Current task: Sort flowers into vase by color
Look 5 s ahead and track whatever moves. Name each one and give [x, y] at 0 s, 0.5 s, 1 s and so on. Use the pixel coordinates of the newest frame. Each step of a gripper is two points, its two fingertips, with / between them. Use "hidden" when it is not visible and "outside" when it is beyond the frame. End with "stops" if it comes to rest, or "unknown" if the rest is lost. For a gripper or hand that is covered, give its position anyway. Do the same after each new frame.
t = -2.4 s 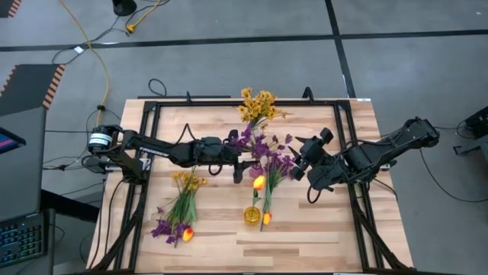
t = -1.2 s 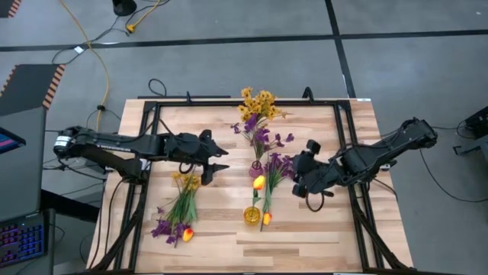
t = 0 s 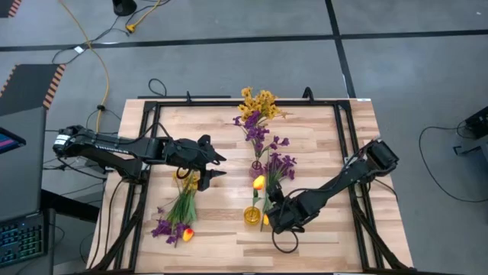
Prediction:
purple flower bunch: [277, 175] [277, 175] [277, 175] [278, 174] [278, 173] [290, 179] [300, 184] stops
robot's right gripper: [273, 205]/[268, 197] [272, 209]/[267, 203] [269, 209]/[265, 204] [271, 211]/[267, 206] [272, 211]/[268, 207] [272, 210]/[271, 209] [274, 210]/[273, 209] stops

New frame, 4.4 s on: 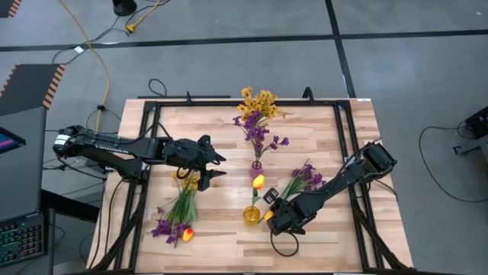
yellow-orange tulip: [277, 206] [277, 206] [277, 206] [279, 205] [284, 202] [291, 192] [298, 162] [298, 155] [286, 189] [275, 217] [266, 219]
robot's right gripper: [276, 211]/[273, 209] [277, 210]/[276, 208] [277, 210]/[276, 209] [280, 209]/[280, 208] [283, 203]/[283, 203] [291, 190]/[291, 190] [300, 161]/[300, 161] [301, 156]/[301, 156] [294, 188]/[294, 188] [278, 222]/[278, 222] [269, 221]/[269, 221]

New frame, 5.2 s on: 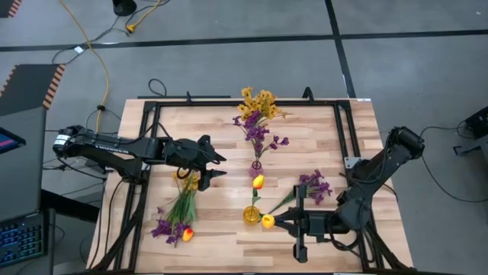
yellow-orange tulip: [265, 218] [262, 215] [255, 209] [255, 208] [255, 207] [255, 207] [256, 204] [258, 199] stops
robot's left gripper: [226, 161]/[226, 172] [226, 161]/[226, 172] [226, 161]/[227, 172] [226, 161]/[227, 172] [226, 161]/[227, 172] [226, 161]/[227, 172] [226, 161]/[227, 173] [226, 163]/[226, 174] [226, 163]/[226, 174] [226, 163]/[226, 174] [215, 162]/[215, 173]
robot's right gripper: [268, 221]/[268, 221] [265, 217]/[265, 217] [259, 210]/[259, 209] [258, 209]/[258, 207] [258, 211]/[258, 205] [258, 211]/[258, 205] [257, 212]/[260, 195] [259, 212]/[262, 195] [262, 222]/[262, 206] [263, 227]/[262, 210] [272, 242]/[268, 225]

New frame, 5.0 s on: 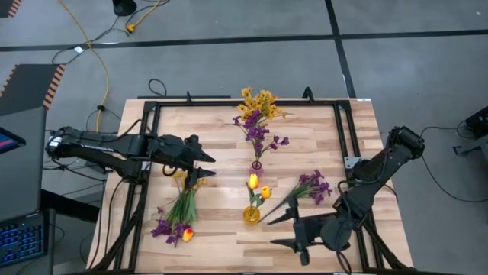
purple flower bunch: [305, 190] [305, 190] [305, 190] [305, 190] [305, 190] [305, 190] [305, 190] [304, 189] [300, 185] [303, 176] [308, 158]
robot's right gripper: [272, 242]/[268, 225] [282, 242]/[281, 226] [285, 233]/[291, 224] [298, 205]/[309, 205] [293, 189]/[304, 192] [291, 195]/[302, 199] [286, 195]/[297, 200] [290, 195]/[297, 198] [296, 200]/[297, 200] [300, 193]/[301, 193] [305, 177]/[306, 177]

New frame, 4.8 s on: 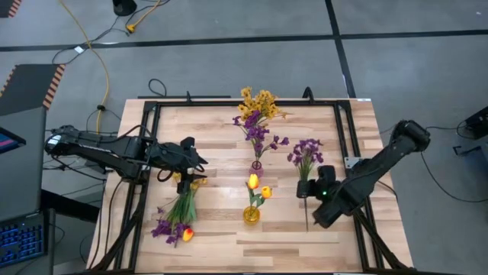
purple flower bunch: [306, 164] [312, 147] [329, 137] [321, 141] [305, 148] [289, 154] [302, 151] [308, 148] [296, 150] [283, 152] [273, 153]
robot's left gripper: [207, 164]/[207, 176] [208, 164]/[208, 176] [213, 163]/[212, 175] [214, 159]/[214, 171] stops
robot's right gripper: [303, 182]/[304, 182] [310, 169]/[310, 169] [321, 155]/[322, 154] [313, 158]/[314, 157] [295, 175]/[296, 174] [284, 166]/[285, 164] [284, 157]/[285, 155] [297, 159]/[297, 158] [274, 166]/[274, 165] [265, 160]/[265, 159] [262, 159]/[263, 158]

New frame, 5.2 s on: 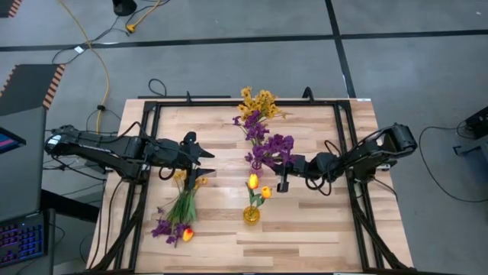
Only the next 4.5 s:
purple flower bunch: [271, 153] [269, 152] [268, 151] [268, 153] [270, 158] [275, 159] [279, 157] [280, 158] [268, 161] [268, 162]
robot's right gripper: [262, 160]/[262, 158] [260, 160]/[260, 158] [259, 161]/[260, 157] [258, 166]/[260, 154] [257, 167]/[259, 155] [260, 166]/[262, 154] [267, 165]/[269, 153] [271, 162]/[273, 150] [277, 161]/[279, 150] [291, 162]/[293, 151]

